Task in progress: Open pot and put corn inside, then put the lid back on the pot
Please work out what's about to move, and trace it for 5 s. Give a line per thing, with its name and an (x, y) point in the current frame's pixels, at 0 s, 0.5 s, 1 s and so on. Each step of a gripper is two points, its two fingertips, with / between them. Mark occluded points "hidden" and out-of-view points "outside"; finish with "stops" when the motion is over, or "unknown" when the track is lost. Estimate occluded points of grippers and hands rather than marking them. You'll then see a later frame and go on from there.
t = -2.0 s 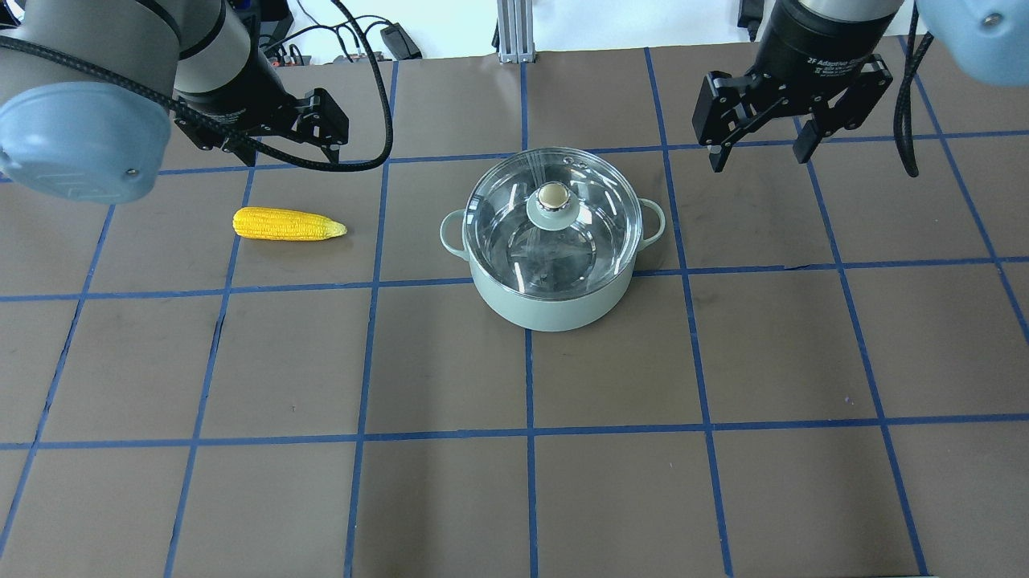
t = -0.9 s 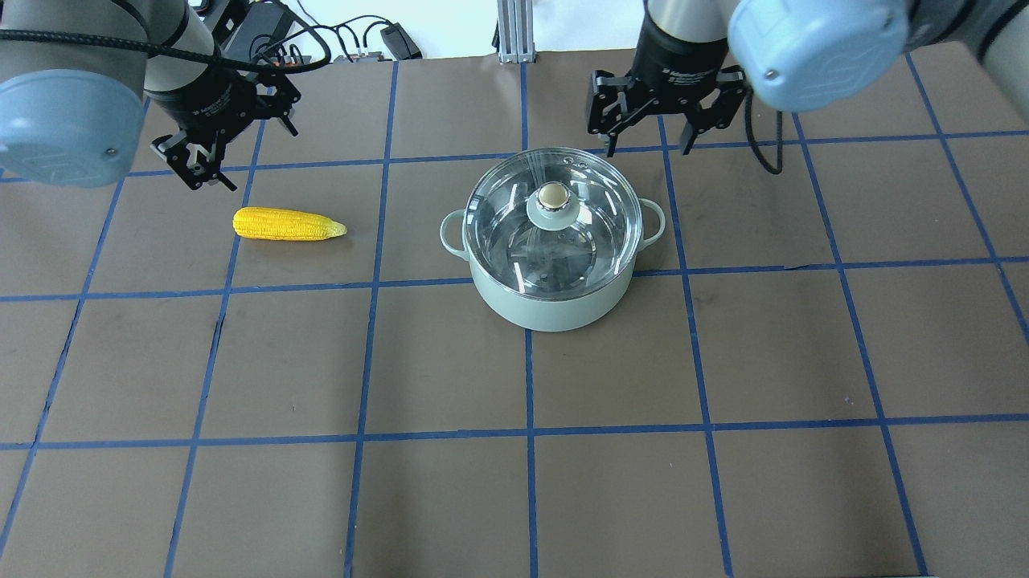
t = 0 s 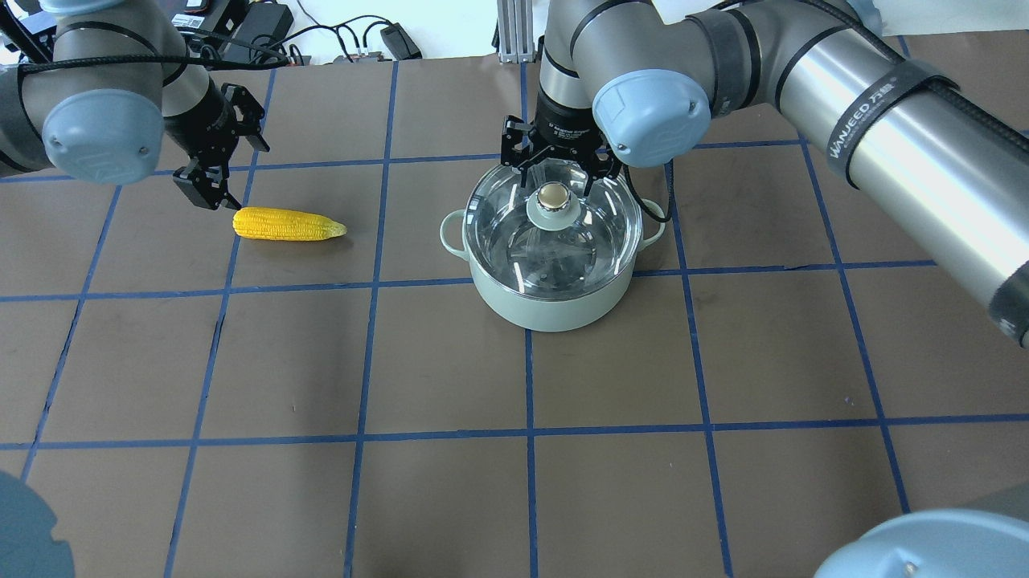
glass pot lid: (553, 223) (553, 223) (553, 223) (558, 214) (649, 175) (766, 153) (830, 155) (845, 156) stops
yellow corn cob: (289, 225) (289, 225) (289, 225) (289, 225) (289, 225) (289, 225) (289, 225) (289, 228) (277, 197) (303, 161) (415, 156)
robot's left gripper: (234, 204)/(259, 151) (255, 220)/(279, 172) (255, 237)/(280, 193) (254, 240)/(278, 197) (253, 249)/(276, 207) (254, 247)/(277, 205) (260, 248)/(281, 206) (272, 244)/(285, 218) (265, 215)/(273, 193) (287, 170)/(295, 147) (397, 163)/(405, 141)
robot's right gripper: (526, 184)/(583, 193) (523, 199)/(577, 207) (535, 204)/(569, 209) (537, 193)/(572, 197) (624, 155)/(663, 154) (770, 130)/(809, 125) (821, 138)/(860, 131) (830, 138)/(870, 132) stops

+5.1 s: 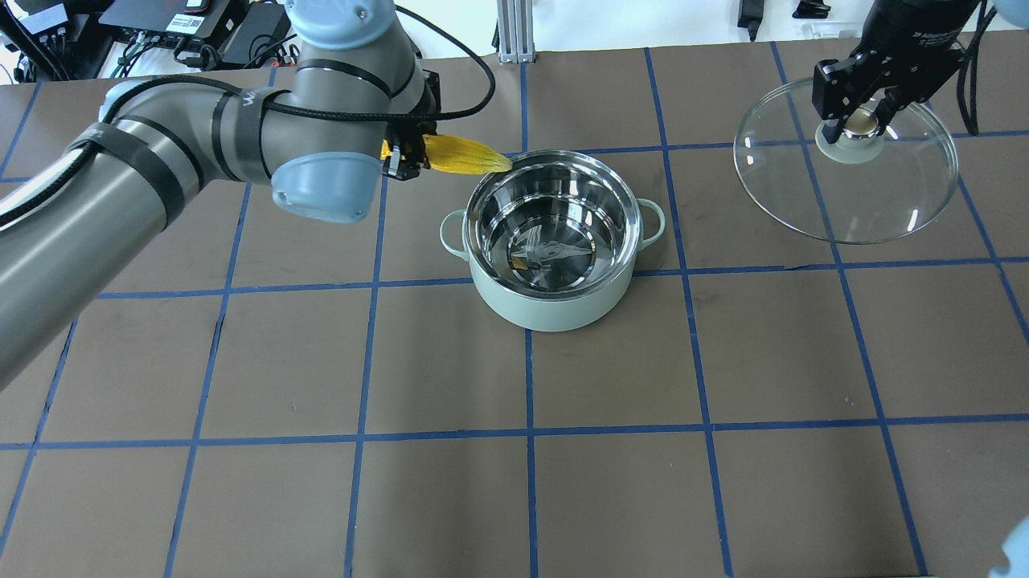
glass pot lid: (846, 161) (845, 161) (843, 161) (840, 161) (835, 161) (766, 167) (668, 177) (591, 186) (556, 194) (546, 205) (551, 213)
yellow corn cob: (445, 154) (529, 181) (555, 203) (552, 219) (550, 234) stops
robot's left gripper: (424, 163)/(431, 141) (501, 188)/(507, 166) (540, 208)/(545, 186) (541, 219)/(549, 179) (537, 219)/(561, 159) (471, 160)/(525, 116) (341, 120)/(409, 101) (224, 135)/(300, 127) (198, 162)/(278, 155) stops
robot's right gripper: (830, 142)/(870, 135) (829, 141)/(870, 135) (828, 142)/(868, 136) (826, 142)/(867, 136) (821, 141)/(862, 136) (760, 144)/(802, 141) (644, 155)/(684, 156) (569, 163)/(606, 169) (541, 168)/(575, 178) (526, 181)/(560, 191) (533, 188)/(568, 196)

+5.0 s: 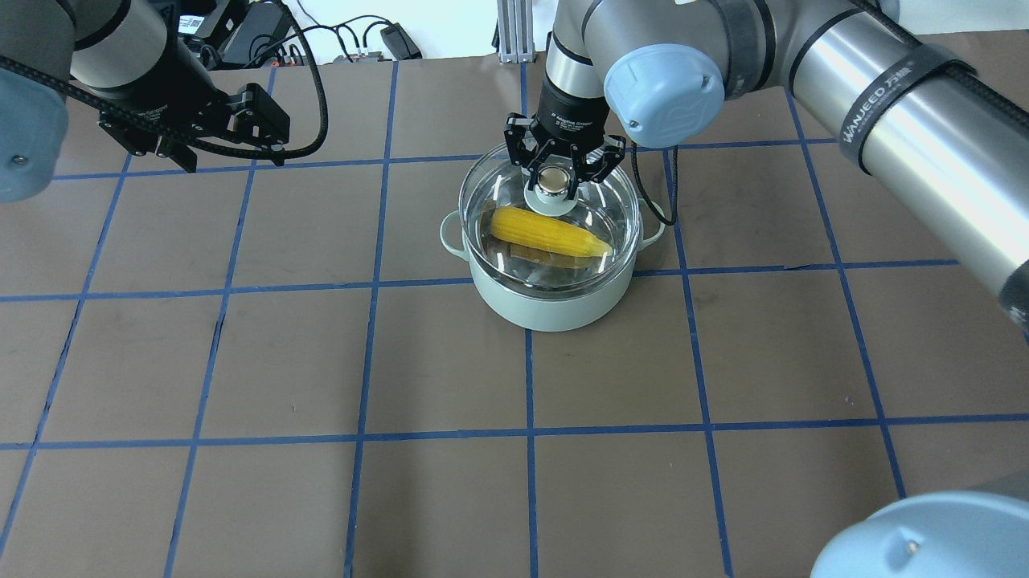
robot's right gripper: (533, 188)/(568, 197) (534, 192)/(569, 200) (536, 199)/(570, 206) (536, 199)/(570, 207) (531, 200)/(573, 209) (534, 168)/(600, 181) (669, 120)/(744, 119) (717, 134)/(806, 128) (699, 154)/(790, 141) stops

